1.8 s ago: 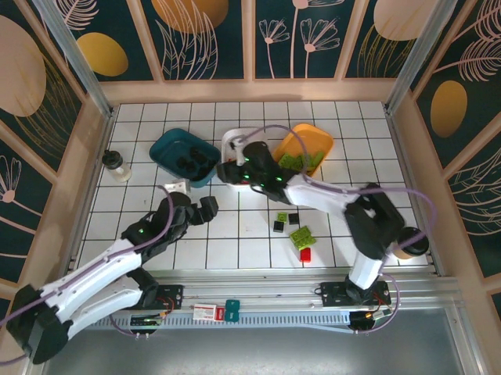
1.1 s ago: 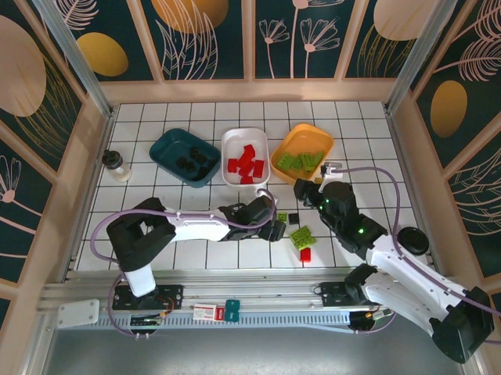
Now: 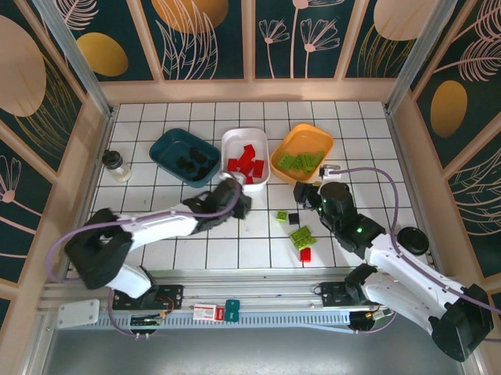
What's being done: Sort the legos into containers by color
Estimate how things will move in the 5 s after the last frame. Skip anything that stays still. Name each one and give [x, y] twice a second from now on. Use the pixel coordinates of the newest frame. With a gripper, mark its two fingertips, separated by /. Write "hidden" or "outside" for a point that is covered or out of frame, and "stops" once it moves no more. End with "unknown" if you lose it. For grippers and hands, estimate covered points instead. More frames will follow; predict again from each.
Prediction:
black square lego: [294, 219] [294, 219] [294, 219] hidden hidden hidden hidden hidden hidden hidden [203, 166]
robot's left gripper: [240, 200]/[248, 202] [185, 160]/[192, 157] [181, 148]/[201, 138] [183, 171]/[206, 163] [183, 172]/[205, 164] [181, 173]/[204, 165] [167, 183]/[191, 174] [163, 192]/[186, 182] [178, 195]/[201, 187] [236, 204]/[256, 205] [271, 209]/[287, 215]
robot's right gripper: [299, 183]/[315, 184] [296, 184]/[311, 185] [287, 204]/[302, 203] [288, 218]/[301, 217] [289, 217]/[299, 216] [291, 217]/[297, 216] [230, 178]/[236, 176] [193, 153]/[201, 149] [213, 161]/[227, 157] [272, 186]/[288, 184] [307, 186]/[324, 188]

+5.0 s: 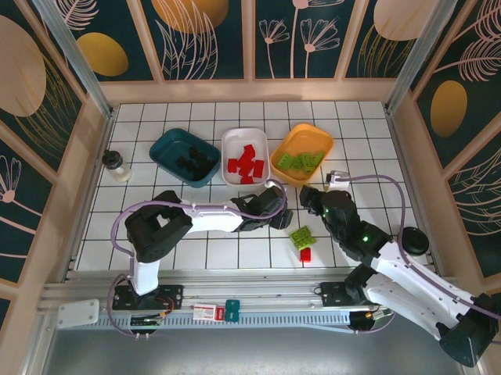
long green lego: [300, 234] [300, 234] [300, 234] [297, 236] [293, 239] [289, 242] hidden hidden hidden hidden [290, 162]
long green lego: [305, 241] [305, 241] [305, 241] [303, 243] [299, 246] [296, 248] hidden hidden [294, 248] stops
robot's left gripper: [271, 209]/[287, 215] [274, 211]/[282, 215] [273, 162]/[280, 164] [288, 149]/[305, 151] [269, 148]/[294, 150] [237, 185]/[261, 187] [225, 186]/[250, 187] [220, 187]/[246, 188] [216, 185]/[242, 185] [214, 188]/[240, 189] [220, 194]/[246, 197]
robot's right gripper: [307, 186]/[324, 188] [309, 188]/[326, 191] [309, 192]/[326, 194] [304, 199]/[321, 201] [298, 214]/[315, 217] [278, 234]/[294, 233] [255, 238]/[275, 231] [260, 251]/[278, 239] [256, 233]/[271, 225] [281, 154]/[297, 154] [282, 150]/[300, 153]

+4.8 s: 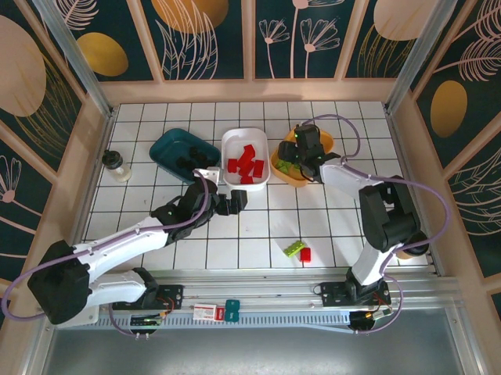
long green lego: [294, 248] [294, 248] [295, 248] [296, 249] [297, 249] [295, 237] [310, 231] [310, 231] [308, 232] [306, 232] [299, 174]
robot's left gripper: [217, 191]/[242, 193] [246, 201]/[268, 212] [277, 232]/[290, 248] [292, 243]/[300, 256] [293, 248]/[296, 254] [290, 234]/[294, 240] [289, 175]/[289, 175] [256, 183]/[279, 194] [239, 186]/[264, 196] [234, 185]/[260, 193] [222, 187]/[248, 194]
robot's right gripper: [284, 148]/[299, 151] [285, 150]/[303, 155] [297, 159]/[316, 165] [304, 155]/[322, 162] [305, 156]/[324, 163] [306, 157]/[324, 164] [310, 160]/[328, 167] [300, 192]/[319, 197] [293, 221]/[313, 224] [300, 224]/[307, 224] [287, 171]/[294, 172]

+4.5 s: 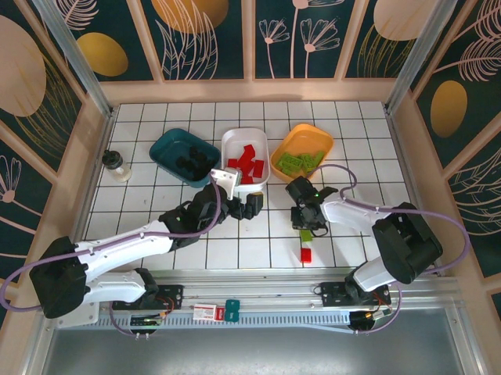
long green lego: [305, 232] [298, 170] [295, 141] [295, 148] [295, 148] [295, 148] [295, 148] [295, 148] [295, 148] hidden [295, 148]
red lego: [305, 255] [305, 255] [305, 255] [305, 255] [305, 255] [305, 255] hidden hidden hidden [258, 175] [258, 175]
robot's left gripper: [234, 185]/[260, 194] [220, 188]/[247, 195] [205, 197]/[232, 201] [200, 198]/[227, 201] [198, 199]/[225, 201] [198, 199]/[225, 202] [197, 199]/[224, 201] [191, 198]/[219, 199] [183, 197]/[211, 194] [176, 191]/[207, 189] [135, 176]/[164, 165]
robot's right gripper: [299, 224]/[306, 224] [287, 164]/[294, 164] [294, 139]/[305, 141] [293, 144]/[311, 148] [288, 223]/[306, 224] [294, 249]/[313, 249] [295, 254]/[303, 253] [239, 172]/[246, 171] [239, 154]/[257, 153] [265, 143]/[292, 143] [288, 155]/[316, 159]

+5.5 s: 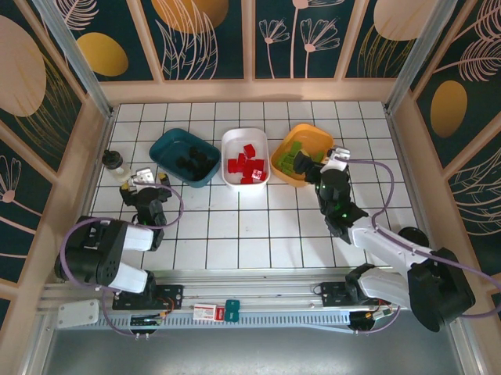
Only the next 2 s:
robot's right gripper: [305, 151]/[331, 158] [326, 152]/[354, 159] [341, 171]/[368, 177] [345, 168]/[371, 175] [344, 168]/[371, 175]

